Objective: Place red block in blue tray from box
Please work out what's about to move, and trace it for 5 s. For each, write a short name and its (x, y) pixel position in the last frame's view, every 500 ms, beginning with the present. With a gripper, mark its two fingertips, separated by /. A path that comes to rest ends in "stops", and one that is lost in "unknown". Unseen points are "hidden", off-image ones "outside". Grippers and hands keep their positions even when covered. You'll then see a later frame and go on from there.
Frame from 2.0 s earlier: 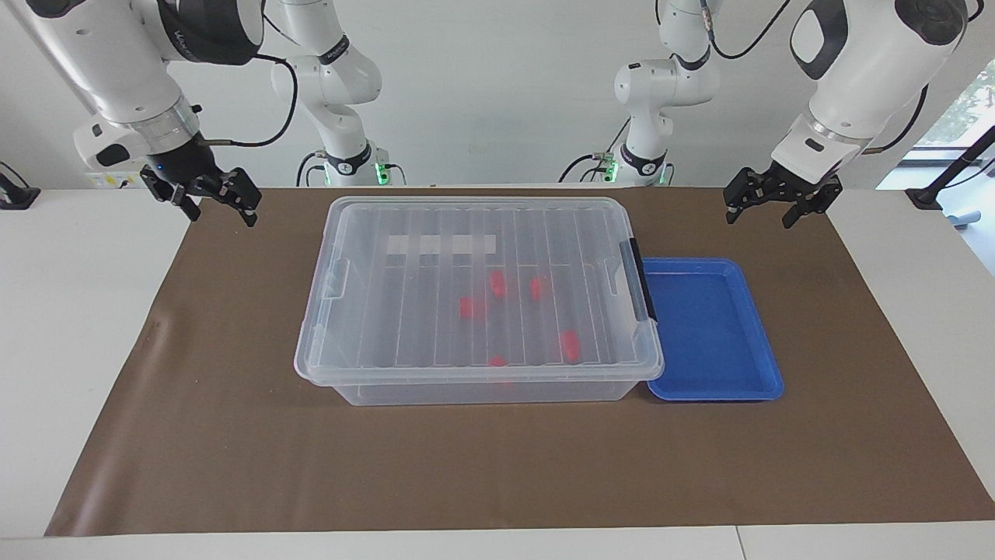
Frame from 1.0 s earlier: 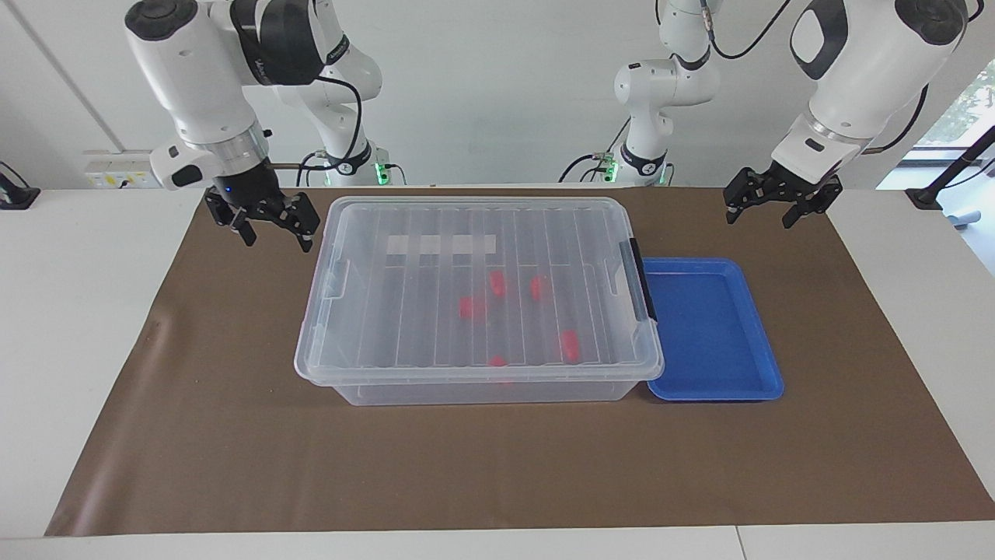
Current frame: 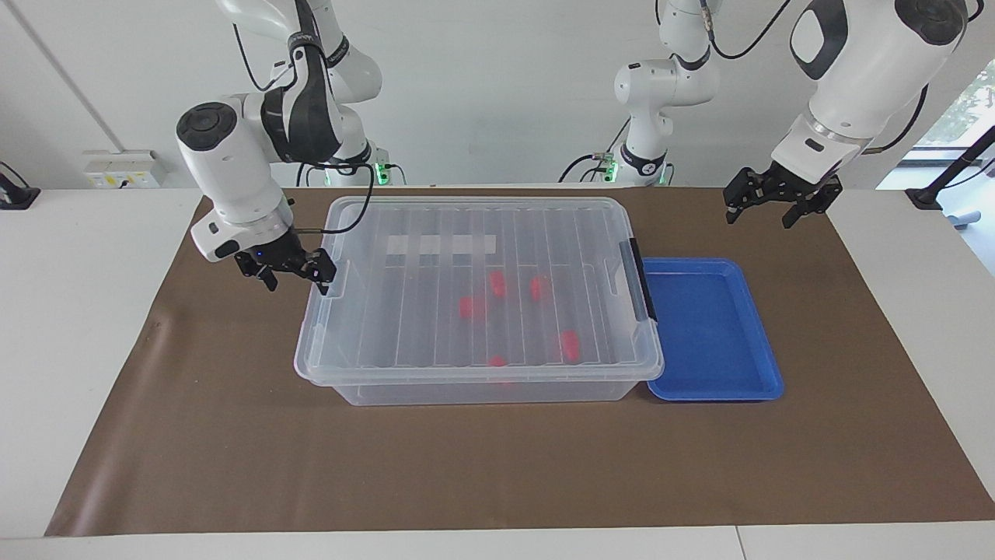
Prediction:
clear plastic box lid: (479, 286) (464, 286) (428, 285) (391, 284) (365, 283) (351, 283) (343, 283) stops
robot's left gripper: (736, 218)/(788, 221) (736, 218)/(788, 221) (736, 218)/(788, 221) (736, 218)/(788, 221) (734, 219)/(786, 223) (668, 242)/(720, 246) (573, 280)/(617, 280) (554, 323)/(595, 323) (549, 338)/(589, 338) (556, 345)/(578, 345) (566, 346)/(581, 345)
robot's right gripper: (276, 287)/(323, 291) (258, 294)/(307, 295) (221, 297)/(271, 295) (189, 295)/(240, 292) (162, 292)/(214, 287) (146, 289)/(199, 284) (138, 287)/(192, 282) (134, 282)/(189, 276) (166, 244)/(223, 240) (216, 215)/(274, 213) (225, 214)/(281, 215)

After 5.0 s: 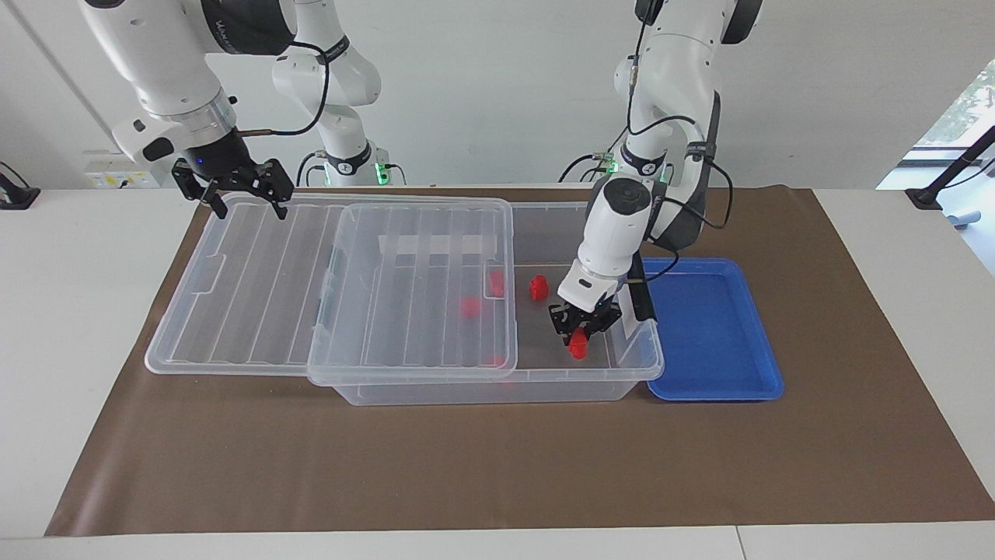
clear plastic box lid: (342, 283) (342, 283) (342, 283) (342, 283) (347, 283) (362, 284) (386, 286) (413, 286) (450, 286) (471, 286) (477, 286)
red block: (578, 342) (637, 295) (692, 293) (708, 319) (709, 337) stops
robot's left gripper: (568, 343)/(583, 342) (612, 277)/(629, 277) (685, 291)/(702, 291) (703, 317)/(718, 317) (701, 338)/(716, 338) (692, 334)/(732, 334) (698, 312)/(744, 313) (707, 273)/(759, 276) (731, 220)/(786, 222) (731, 211)/(785, 213) (737, 212)/(790, 213)
robot's right gripper: (226, 214)/(281, 215) (224, 214)/(280, 216) (184, 239)/(206, 239) (153, 269)/(153, 269) (166, 281)/(167, 281) (187, 287)/(187, 287) (220, 292)/(221, 292) (248, 293)/(248, 293) (284, 292)/(285, 292) (303, 291)/(304, 291) (306, 290)/(306, 290)

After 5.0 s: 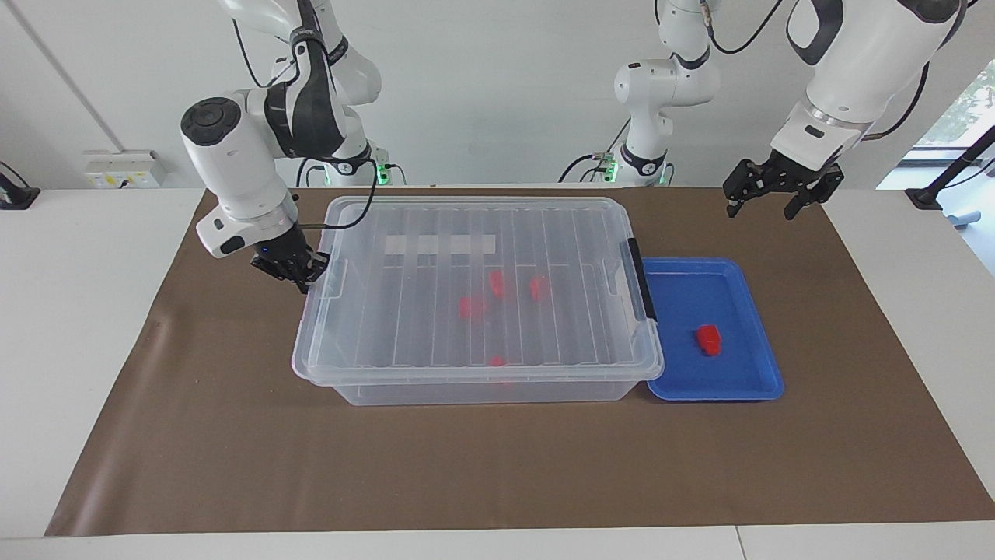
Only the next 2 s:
robot's right gripper: (307, 290)/(307, 290) (302, 289)/(302, 289) (236, 237)/(271, 240) (198, 222)/(251, 229) (198, 225)/(251, 232)

